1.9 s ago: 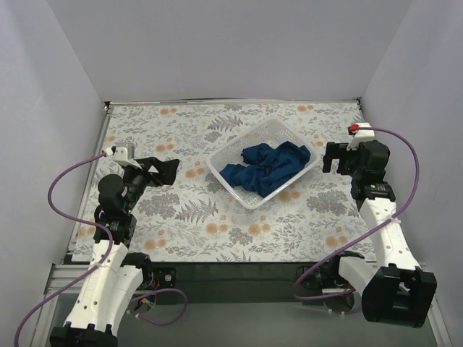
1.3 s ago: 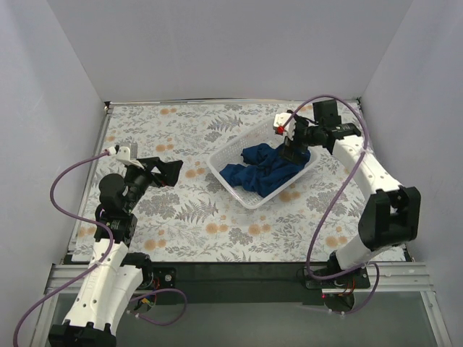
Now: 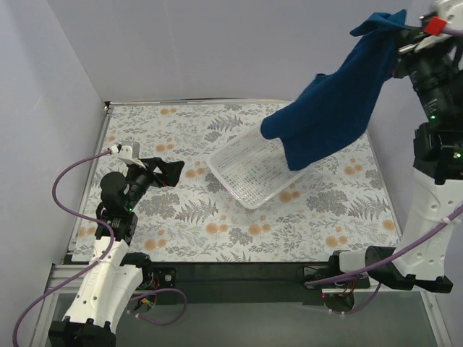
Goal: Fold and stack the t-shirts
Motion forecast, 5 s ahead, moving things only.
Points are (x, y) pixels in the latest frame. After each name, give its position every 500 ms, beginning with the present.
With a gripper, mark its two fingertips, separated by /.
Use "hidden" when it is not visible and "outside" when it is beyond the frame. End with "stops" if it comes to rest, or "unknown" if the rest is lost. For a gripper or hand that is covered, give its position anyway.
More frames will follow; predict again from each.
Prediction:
blue t-shirt: (339, 103) (377, 134) (338, 171) (334, 180) (331, 190) (327, 200) (327, 200) (327, 200) (319, 198) (309, 196) (245, 156)
white plastic basket: (263, 163) (263, 163) (263, 163) (263, 163) (263, 163) (263, 163) (226, 154) (152, 145) (128, 143) stops
robot's left gripper: (160, 158)/(184, 161) (161, 158)/(184, 161) (162, 158)/(185, 162) (173, 161)/(192, 161) (202, 184)/(219, 175) (216, 189)/(232, 178) (220, 180)/(224, 176) (128, 178)/(130, 172) (110, 188)/(113, 165) (122, 163)/(131, 145) (153, 158)/(165, 150)
robot's right gripper: (394, 24)/(397, 23) (409, 40)/(411, 40) (358, 108)/(360, 107) (332, 186)/(333, 185) (328, 193)/(329, 192) (327, 192)/(329, 191) (324, 194)/(332, 188) (322, 193)/(334, 185) (320, 195)/(333, 186) (323, 194)/(324, 193) (255, 146)/(256, 145)

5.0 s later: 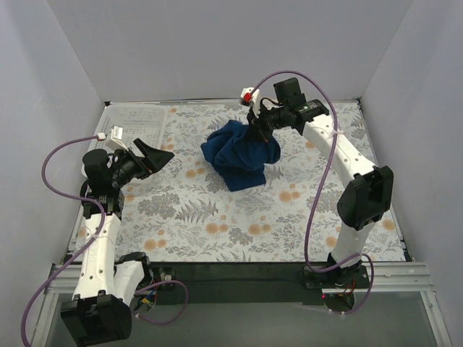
blue t-shirt: (241, 153) (244, 162) (248, 171) (250, 179) (250, 178) (249, 172) (240, 144) (240, 123) (252, 112) (267, 93) (258, 131)
robot's left gripper: (160, 159)/(173, 153) (169, 160)/(181, 155) (205, 168)/(221, 172) (225, 167)/(242, 168) (233, 165)/(241, 164) (231, 155)/(234, 154) (195, 109)/(198, 108) (163, 86)/(167, 85) (172, 71)/(175, 71) (178, 33)/(182, 32) (188, 141)/(190, 141)
robot's right gripper: (243, 138)/(244, 137) (246, 172)/(254, 156) (290, 163)/(307, 143) (281, 190)/(290, 172) (266, 182)/(269, 171) (269, 172)/(270, 171) (304, 89)/(305, 88) (328, 69)/(329, 67) (330, 59)/(332, 57) (351, 5)/(353, 4) (323, 137)/(324, 136)

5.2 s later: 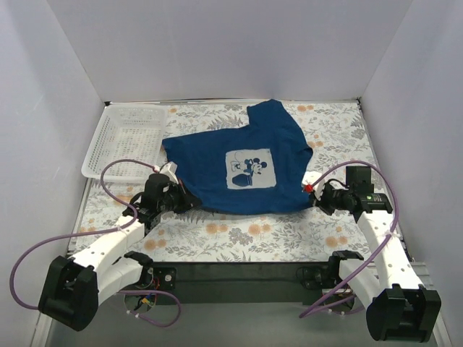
blue t-shirt: (246, 165) (245, 175) (245, 177) (247, 177) (253, 174) (259, 171) stops
robot's left gripper: (200, 201)/(202, 200) (199, 223)/(209, 218) (188, 174)/(209, 168) (187, 154)/(206, 148) (185, 151)/(205, 147) (188, 159)/(207, 156) (190, 189)/(207, 183) (186, 197)/(204, 189) (186, 193)/(204, 187) (187, 166)/(207, 160) (186, 143)/(200, 138)
robot's right gripper: (308, 201)/(309, 200) (311, 221)/(311, 212) (300, 168)/(311, 160) (303, 151)/(314, 149) (314, 148)/(315, 148) (320, 159)/(336, 153) (301, 199)/(307, 187) (302, 201)/(303, 199) (311, 238)/(310, 237) (303, 221)/(299, 210) (320, 148)/(331, 144)

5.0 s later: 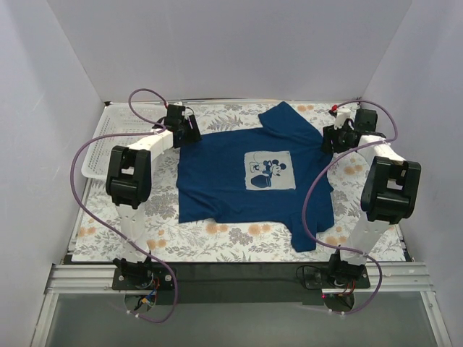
blue t-shirt: (260, 173) (260, 173) (267, 187) (271, 193) stops
robot's left gripper: (186, 144)/(200, 139) (190, 156)/(201, 152) (187, 180)/(197, 176) (182, 170)/(198, 164) (178, 176)/(190, 173) (180, 182)/(189, 179) (181, 170)/(184, 169) (188, 182)/(190, 181) (186, 200)/(195, 196) (182, 189)/(193, 184) (189, 185)/(194, 182)
robot's right gripper: (321, 149)/(331, 145) (322, 147)/(329, 147) (335, 166)/(335, 166) (335, 171)/(346, 166) (316, 147)/(326, 142) (312, 138)/(322, 135) (311, 130)/(321, 127) (308, 126)/(317, 124) (307, 132)/(316, 131) stops

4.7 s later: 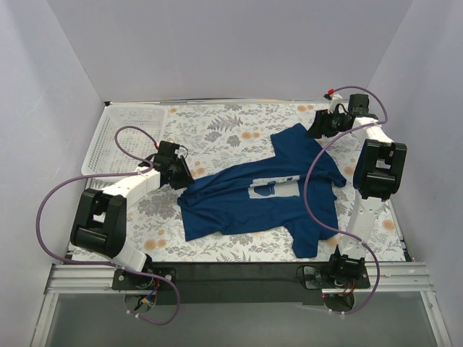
robot's left gripper: (188, 185)/(194, 182) (193, 185)/(195, 184) (182, 197)/(191, 193) (188, 199)/(191, 197) (198, 224)/(200, 222) (190, 211)/(204, 204) (186, 211)/(198, 205) (193, 181)/(196, 180) (190, 169)/(193, 168) (210, 201)/(212, 201) (211, 214)/(228, 214)
robot's right gripper: (306, 135)/(315, 133) (309, 132)/(318, 130) (310, 136)/(319, 135) (311, 140)/(320, 139) (314, 144)/(323, 142) (313, 147)/(321, 146) stops

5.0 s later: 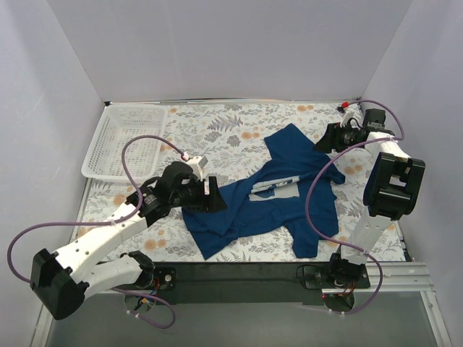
blue t-shirt: (274, 197) (274, 197) (274, 197) (274, 197) (274, 197) (274, 197) (274, 197) (274, 197) (272, 196) (263, 182) (286, 129)
robot's left gripper: (211, 206)/(227, 207) (213, 226)/(228, 228) (217, 226)/(225, 228) (216, 229)/(227, 231) (218, 228)/(221, 229) (211, 214)/(214, 214) (210, 212)/(213, 212) (208, 209)/(211, 210) (198, 195)/(201, 195) (183, 153)/(186, 152) (144, 85)/(148, 84)
robot's right gripper: (313, 148)/(322, 146) (313, 148)/(322, 146) (313, 148)/(321, 146) (313, 148)/(321, 146) (313, 147)/(321, 145) (296, 117)/(305, 113) (287, 127)/(295, 122) (289, 128)/(296, 125) (289, 124)/(290, 124) (308, 103)/(308, 102) (388, 36)/(391, 35)

